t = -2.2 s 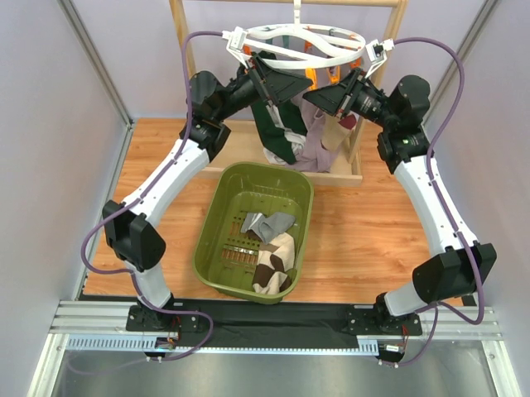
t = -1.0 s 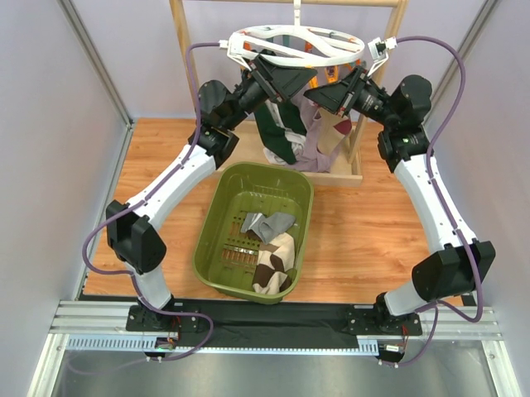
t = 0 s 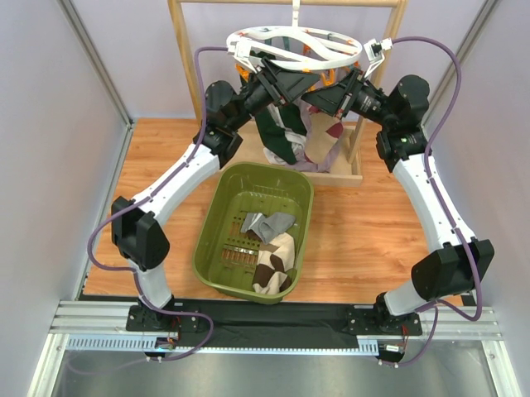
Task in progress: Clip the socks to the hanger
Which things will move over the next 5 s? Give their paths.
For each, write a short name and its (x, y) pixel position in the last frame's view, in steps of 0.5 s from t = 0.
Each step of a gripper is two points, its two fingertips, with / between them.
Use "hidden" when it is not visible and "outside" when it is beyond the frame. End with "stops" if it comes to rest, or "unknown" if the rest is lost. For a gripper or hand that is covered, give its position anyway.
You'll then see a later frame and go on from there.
white round clip hanger: (294, 50) (294, 50) (294, 50) (290, 53) (284, 57) stops
beige and maroon sock: (320, 132) (321, 132) (324, 132) (322, 131) (318, 140) (317, 142) (314, 143) (312, 144) stops
orange clip: (312, 80) (312, 80) (327, 76) (321, 82) (318, 96) (317, 100) (314, 102) (310, 103) (306, 103) stops
yellow-orange clip: hidden hidden (309, 83) (305, 88) (299, 100) (297, 104) (293, 105) (289, 105) (285, 103) stops
yellow-orange clip: (242, 71) (242, 69) (239, 65) (236, 67) (233, 71) (233, 72) (232, 70) (231, 67) stops
robot's left gripper: (311, 78)/(319, 74) (315, 73)/(317, 70) (314, 66)/(314, 66) (309, 72)/(309, 71) (303, 87)/(304, 87) (301, 88)/(302, 87) (298, 90)/(298, 89) (293, 89)/(294, 89) (290, 88)/(291, 87) stops
robot's right gripper: (303, 94)/(304, 94) (303, 94)/(304, 94) (302, 98)/(312, 95) (309, 142)/(321, 135) (262, 219)/(277, 211) (244, 232)/(256, 219) (250, 238)/(261, 219) (254, 223)/(259, 215) (261, 211)/(262, 209) (252, 215)/(263, 205) (251, 218)/(261, 209)

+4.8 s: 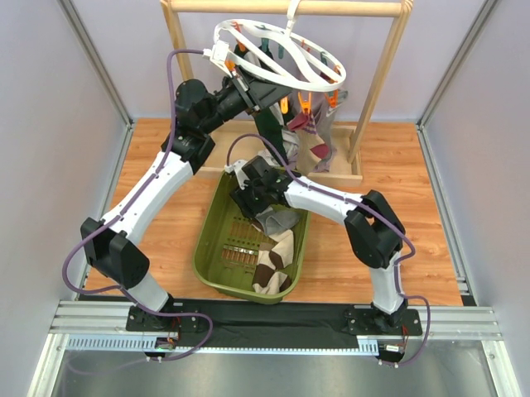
grey sock: (274, 218) (275, 218) (282, 224) (287, 218) (294, 198) (300, 168) stops
robot's right gripper: (245, 215)/(256, 204) (254, 215)/(261, 208) (265, 214)/(265, 214) (266, 187)/(266, 187) (286, 163)/(286, 163) (282, 143)/(282, 143) (284, 126)/(284, 126) stops

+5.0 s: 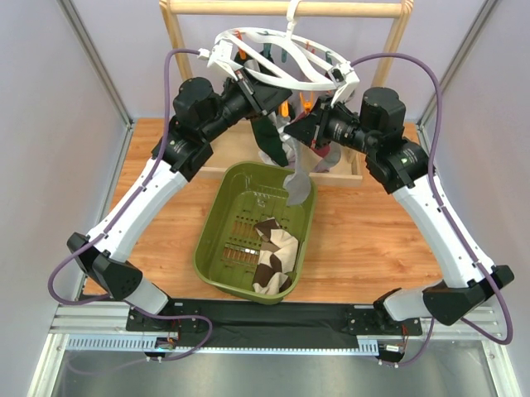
white round clip hanger: (282, 60) (282, 60) (283, 60) (283, 59) (284, 59) (285, 59) (297, 59) (305, 59) (303, 58) (301, 57) (298, 57)
grey sock: (296, 167) (296, 163) (293, 161) (288, 160) (283, 159) (283, 155) (326, 130) (357, 111) (351, 116) (329, 132) (324, 134)
beige and maroon sock: (312, 142) (312, 142) (313, 142) (313, 141) (314, 140) (316, 138) (331, 130) (339, 125) (335, 124) (348, 121) (348, 121)
orange clip: (306, 103) (307, 102) (308, 101) (309, 99) (308, 99) (310, 98) (334, 80) (352, 67) (352, 68) (352, 70) (352, 74)
yellow-orange clip: (284, 106) (285, 106) (286, 103) (286, 97) hidden hidden hidden hidden (354, 68) (339, 74) hidden
yellow-orange clip: hidden hidden hidden (233, 75) (231, 75) (234, 76) (274, 86) (303, 95) (294, 94) (280, 87) (275, 87)
robot's left gripper: (288, 92)/(290, 91) (289, 92)/(290, 91) (286, 97)/(295, 94) (272, 110)/(291, 103) (215, 129)/(240, 130) (170, 142)/(196, 141) (203, 116)/(221, 116) (217, 107)/(232, 109) (254, 88)/(265, 87) (268, 82)/(279, 82) (268, 82)/(278, 82)
robot's right gripper: (285, 128)/(285, 128) (285, 123)/(285, 123) (285, 121)/(285, 121) (287, 119)/(289, 118) (268, 147)/(278, 140) (229, 120)/(235, 117) (273, 109)/(282, 106) (343, 87)/(355, 87) (317, 97)/(331, 94) (293, 107)/(304, 101) (274, 101)/(295, 89)

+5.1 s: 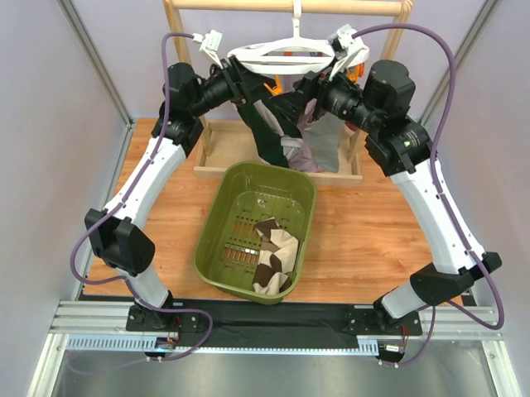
grey sock: (324, 135) (312, 135) (315, 136) (311, 131) (313, 128) (319, 125) stops
beige and maroon sock: (348, 121) (335, 126) (335, 124) (335, 122) (337, 120) (341, 119) stops
yellow-orange clip: hidden (326, 78) (325, 79) hidden hidden (333, 70) hidden (340, 65) stops
yellow-orange clip: (274, 87) (268, 81) (267, 82) (264, 76) (266, 76) (273, 83) (274, 80) (277, 76) stops
robot's left gripper: (268, 82)/(278, 82) (266, 81)/(277, 81) (264, 85)/(275, 84) (262, 85)/(273, 84) (256, 89)/(269, 87) (241, 108)/(253, 105) (262, 96)/(261, 94) (273, 84)/(271, 84) (280, 81)/(278, 81) (281, 83)/(279, 82) (281, 95)/(280, 94)
robot's right gripper: (272, 98)/(293, 84) (258, 105)/(277, 90) (258, 100)/(278, 85) (256, 89)/(273, 78) (261, 81)/(267, 78) (271, 82)/(275, 82) (271, 77)/(274, 78) (273, 73)/(275, 75) stops

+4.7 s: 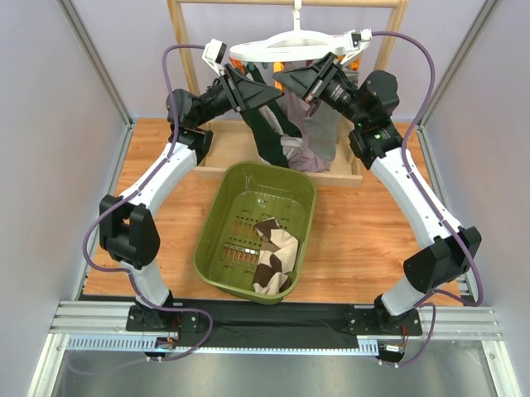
yellow-orange clip: (278, 76) (279, 76) (280, 73) (280, 74) (278, 81) (279, 95) (282, 93) (284, 90) (284, 87) (283, 86) (282, 83)
robot's left gripper: (282, 91)/(280, 89) (281, 89)/(279, 87) (286, 85)/(284, 84) (287, 86)/(287, 86) (277, 94)/(278, 93) (266, 82)/(271, 83) (273, 85)/(277, 83) (282, 80)/(282, 80) (286, 80)/(284, 79) (285, 79)/(285, 77) (283, 85)/(284, 81)
robot's right gripper: (275, 74)/(276, 75) (275, 74)/(277, 75) (276, 72)/(278, 74) (277, 71)/(279, 72) (276, 77)/(278, 77) (275, 95)/(277, 95) (277, 92)/(279, 92) (279, 90)/(280, 90) (281, 88)/(282, 88) (279, 94)/(279, 94) (278, 94)/(279, 94)

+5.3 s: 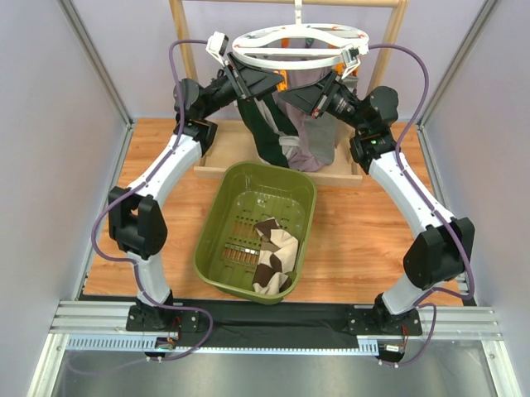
grey sock: (321, 127) (320, 127) (321, 127) (318, 127) (317, 127) (318, 127) (324, 126) (329, 127) (333, 128) (327, 129) (320, 130)
yellow-orange clip: (338, 69) (340, 69) (337, 71) (337, 70) (336, 69) (336, 69) hidden hidden (338, 84) hidden hidden
yellow-orange clip: (282, 81) (282, 79) (280, 81) (279, 79) (278, 78) (278, 78) (281, 81) (285, 86) (289, 91) (288, 90) (287, 86)
robot's left gripper: (285, 80)/(283, 75) (285, 72)/(281, 69) (291, 72)/(286, 70) (285, 67)/(281, 66) (281, 61)/(277, 60) (281, 62)/(279, 61) (284, 67)/(283, 66) (283, 71)/(283, 70) (284, 82)/(284, 82) (284, 85)/(284, 85) (281, 80)/(281, 80)
robot's right gripper: (279, 93)/(279, 92) (280, 91)/(280, 91) (279, 91)/(279, 91) (277, 89)/(278, 89) (278, 89)/(278, 89) (277, 89)/(278, 89) (276, 88)/(279, 87) (275, 93)/(283, 92) (268, 120)/(286, 113) (294, 111)/(311, 104) (287, 96)/(295, 93)

